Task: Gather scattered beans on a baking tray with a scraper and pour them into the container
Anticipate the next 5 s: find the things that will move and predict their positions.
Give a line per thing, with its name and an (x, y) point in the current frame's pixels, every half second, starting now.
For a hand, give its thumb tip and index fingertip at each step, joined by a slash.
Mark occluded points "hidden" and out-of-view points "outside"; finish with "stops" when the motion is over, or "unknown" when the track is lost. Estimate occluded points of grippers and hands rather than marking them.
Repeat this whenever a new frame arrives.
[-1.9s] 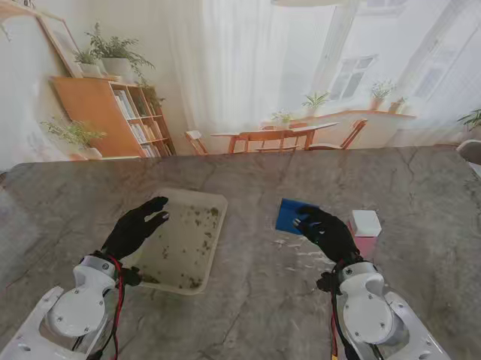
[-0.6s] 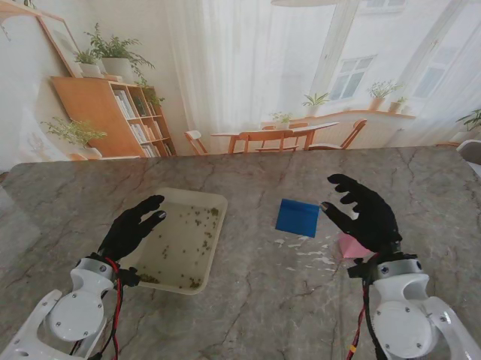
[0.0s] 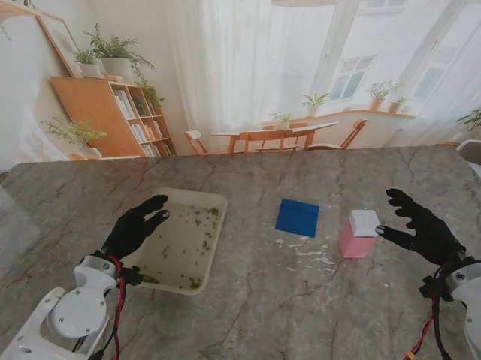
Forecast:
pink square bottle: (357, 238) (357, 238) (357, 238) (357, 238) (357, 238) (355, 240) (353, 240) (351, 240) (344, 233) (335, 224) (306, 220)
white square cap: (365, 223) (365, 223) (365, 223) (365, 223) (365, 223) (362, 224) (360, 224) (358, 223) (350, 216) (340, 206) (308, 200)
left robot hand: (168, 214)/(167, 198) (169, 213)/(168, 199) (176, 214)/(175, 201) (177, 214)/(177, 201) (179, 215)/(179, 202) (179, 215)/(179, 202) (179, 216)/(179, 202) (177, 217)/(177, 203) (173, 216)/(173, 202) (169, 215)/(168, 200) (165, 214)/(163, 198)
right robot hand: (377, 229)/(387, 192) (381, 244)/(392, 212) (368, 248)/(378, 218) (359, 247)/(374, 225) (359, 247)/(374, 223) (355, 248)/(369, 223) (353, 248)/(366, 223) (350, 249)/(365, 222) (340, 243)/(358, 212) (329, 235)/(349, 199) (298, 230)/(319, 191)

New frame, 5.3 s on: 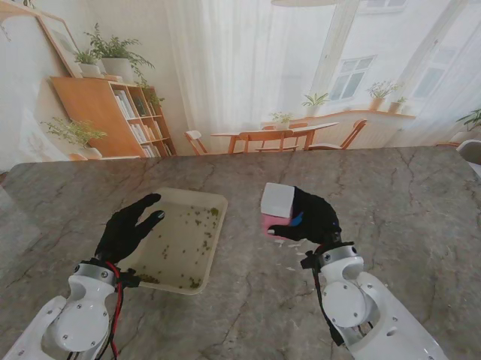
pink square bottle: (277, 220) (250, 224) (251, 227) stops
white square cap: (277, 200) (243, 212) (242, 216) (243, 216) (245, 214) stops
left robot hand: (163, 214)/(160, 196) (185, 211)/(172, 178) (224, 213)/(215, 171) (239, 224)/(237, 178) (246, 228)/(245, 185) (255, 225)/(247, 191) (260, 218)/(247, 193) (237, 199)/(229, 171) (225, 208)/(229, 167) (231, 219)/(242, 180) (241, 226)/(252, 193)
right robot hand: (269, 230)/(289, 191) (246, 242)/(257, 197) (247, 245)/(255, 200) (248, 244)/(255, 199) (249, 243)/(258, 199) (251, 242)/(262, 199) (251, 242)/(263, 200) (249, 241)/(261, 198) stops

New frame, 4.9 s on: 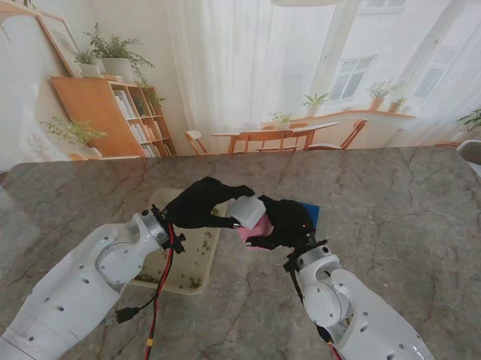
white square cap: (247, 211) (249, 211) (249, 209) (247, 209) (245, 212) (244, 213) (246, 214) (247, 214) (248, 209) (247, 202) (233, 188)
left robot hand: (239, 225)/(253, 193) (251, 224)/(248, 193) (247, 220)/(241, 185) (227, 215)/(231, 171) (229, 221)/(249, 182) (234, 228)/(255, 195) (244, 232)/(253, 197) (251, 233)/(250, 196) (256, 227)/(246, 193) (257, 220)/(242, 187) (245, 207)/(226, 173)

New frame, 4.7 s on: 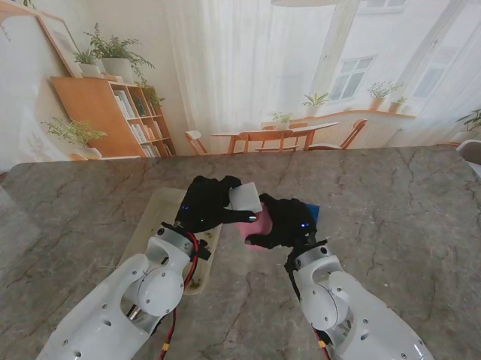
pink square bottle: (255, 224) (253, 227) (265, 220) (271, 219) (272, 219) (270, 220) (270, 220) (278, 221) (305, 227) (318, 239) (309, 247)
white square cap: (245, 199) (222, 178) (158, 187) (120, 202) (103, 216) (103, 224) (104, 228) stops
left robot hand: (256, 218)/(240, 184) (235, 197)/(215, 164) (170, 205)/(150, 173) (129, 217)/(114, 189) (110, 229)/(99, 202) (110, 237)/(101, 212) (109, 239)/(99, 212) (112, 231)/(99, 198) (138, 208)/(122, 169) (178, 210)/(162, 173) (187, 212)/(169, 177)
right robot hand: (246, 241)/(259, 196) (247, 243)/(259, 200) (256, 236)/(274, 196) (262, 234)/(281, 195) (262, 234)/(281, 195) (260, 235)/(279, 196) (261, 236)/(280, 196) (269, 236)/(288, 197) (295, 239)/(315, 203) (309, 252)/(328, 217) (302, 260)/(319, 224)

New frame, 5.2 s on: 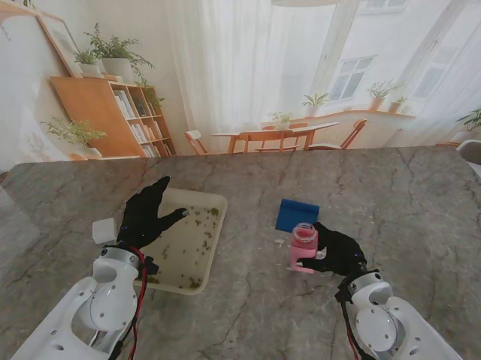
left robot hand: (187, 212)/(168, 178) (186, 212)/(168, 179) (185, 211)/(167, 179) (183, 209)/(166, 179) (185, 214)/(169, 184) (186, 215)/(170, 184) (187, 216)/(171, 185) (188, 216)/(172, 186) stops
right robot hand: (298, 263)/(313, 225) (302, 267)/(314, 229) (307, 268)/(319, 234) (310, 269)/(318, 232) (336, 253)/(339, 214) (324, 234)/(323, 196) (312, 226)/(310, 191) (309, 225)/(306, 194) (309, 225)/(302, 197) (309, 224)/(299, 200) (310, 226)/(298, 197)

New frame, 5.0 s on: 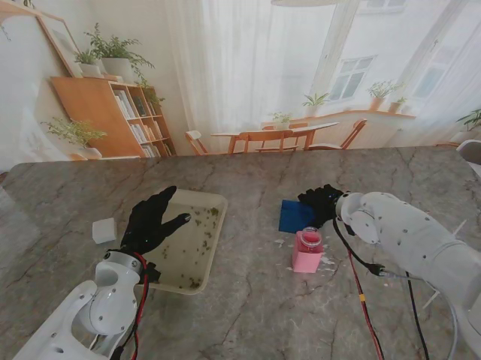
blue scraper: (299, 218) (301, 215) (307, 214) (313, 219) (312, 217) (309, 219) stops
right robot hand: (310, 226)/(298, 197) (313, 224)/(301, 196) (318, 217)/(310, 197) (325, 217)/(316, 197) (322, 212)/(312, 195) (314, 210)/(302, 199) (315, 220)/(304, 199) (319, 231)/(304, 199) (321, 233)/(304, 201) (319, 230)/(303, 200) (319, 227)/(307, 200)

